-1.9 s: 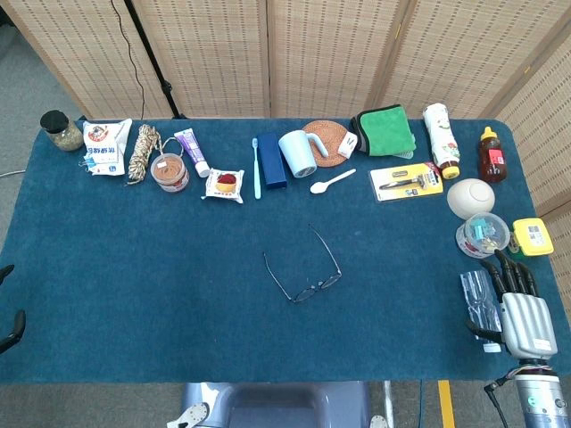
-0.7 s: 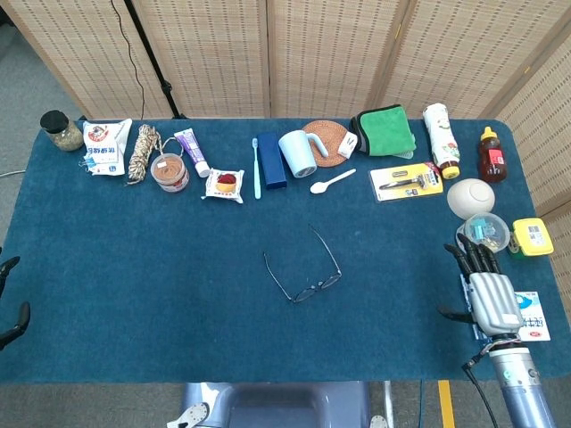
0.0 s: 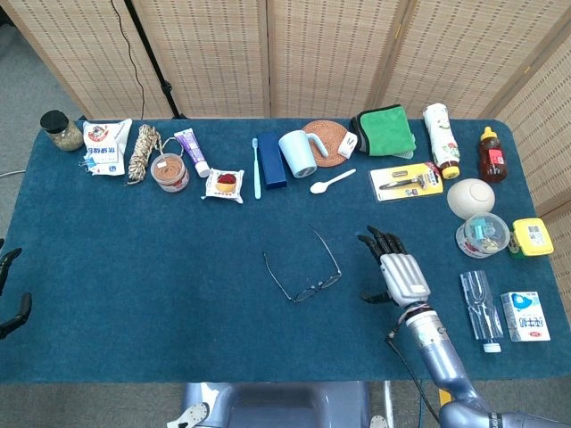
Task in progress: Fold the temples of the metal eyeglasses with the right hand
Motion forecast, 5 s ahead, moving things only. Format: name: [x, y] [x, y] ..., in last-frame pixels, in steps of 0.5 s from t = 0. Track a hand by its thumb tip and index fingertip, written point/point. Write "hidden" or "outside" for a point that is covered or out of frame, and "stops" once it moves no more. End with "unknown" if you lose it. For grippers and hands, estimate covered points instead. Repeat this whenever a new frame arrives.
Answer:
metal eyeglasses: [305, 272] [305, 272] [305, 272] [306, 271] [315, 261] [318, 259] [318, 259] [318, 259] [316, 260] [314, 263] [312, 264]
left robot hand: [27, 294]/[20, 250] [24, 292]/[17, 246] [18, 292]/[11, 247] [16, 292]/[9, 246] [21, 292]/[13, 247] [24, 291]/[16, 246] [25, 290]/[18, 245] [27, 289]/[20, 243] [26, 288]/[19, 243] [21, 288]/[14, 244] [18, 289]/[10, 244]
right robot hand: [361, 297]/[359, 236] [334, 294]/[330, 234] [323, 291]/[321, 234] [320, 286]/[319, 231] [330, 277]/[326, 224] [345, 281]/[334, 231] [349, 279]/[336, 233] [349, 275]/[341, 232] [344, 273]/[341, 233] [338, 273]/[337, 234] [336, 273]/[335, 235]

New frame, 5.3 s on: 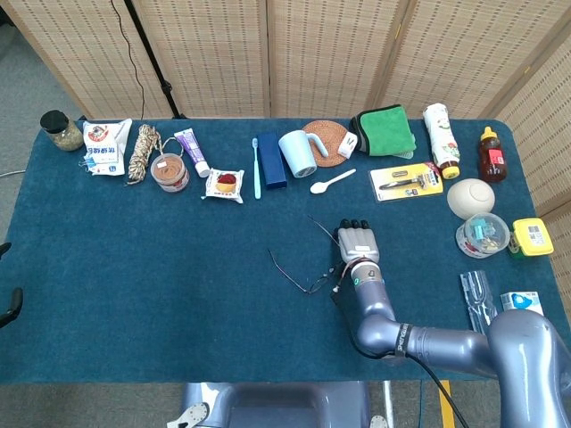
right robot hand: [335, 272]/[335, 235] [336, 271]/[337, 237] [337, 272]/[337, 239] [333, 274]/[335, 241] [329, 277]/[330, 244] [326, 279]/[327, 246] [326, 276]/[327, 246] [325, 272]/[328, 245] [322, 271]/[326, 246] [325, 271]/[327, 241] [329, 276]/[320, 236]

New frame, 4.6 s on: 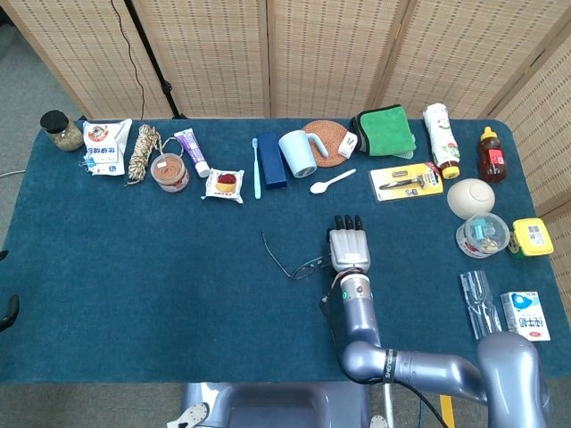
left robot hand: [15, 297]/[7, 252] [14, 298]/[6, 253] [8, 299]/[2, 255] [6, 300]/[0, 256] [10, 300]/[2, 256] [14, 300]/[7, 255] [15, 300]/[8, 255] [25, 299]/[20, 254] stops
right robot hand: [327, 270]/[328, 236] [329, 277]/[319, 235] [319, 286]/[299, 250] [313, 290]/[286, 259] [310, 290]/[281, 261] [303, 293]/[275, 266] [312, 281]/[286, 252] [344, 270]/[326, 244] [354, 279]/[335, 253] [352, 282]/[330, 249] [344, 286]/[318, 248]

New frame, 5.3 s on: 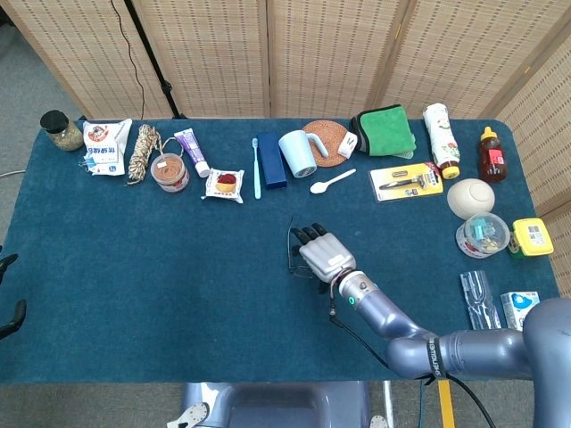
left robot hand: [21, 301]/[17, 255] [13, 304]/[6, 257] [9, 305]/[1, 259] stops
right robot hand: [322, 291]/[294, 254] [308, 290]/[282, 256] [309, 285]/[283, 254] [312, 283]/[285, 252] [314, 282]/[287, 251] [311, 283]/[284, 253] [308, 285]/[280, 257] [311, 283]/[285, 255] [314, 281]/[291, 253] [316, 280]/[294, 251] [317, 279]/[297, 249]

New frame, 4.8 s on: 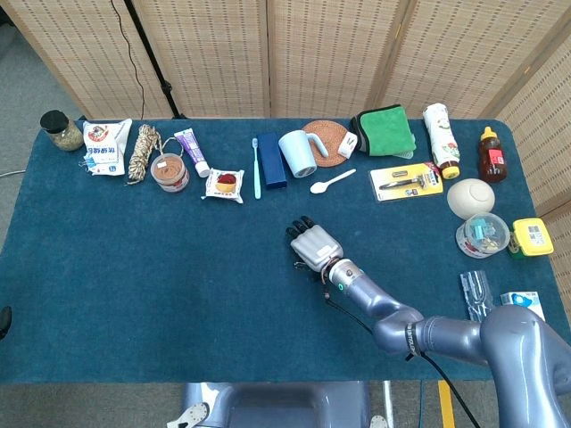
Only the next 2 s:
metal eyeglasses: [318, 270] [320, 272] [317, 288] stops
right robot hand: [317, 278]/[296, 250] [319, 279]/[298, 247] [327, 276]/[296, 235] [365, 270]/[348, 223] [388, 267]/[378, 217]

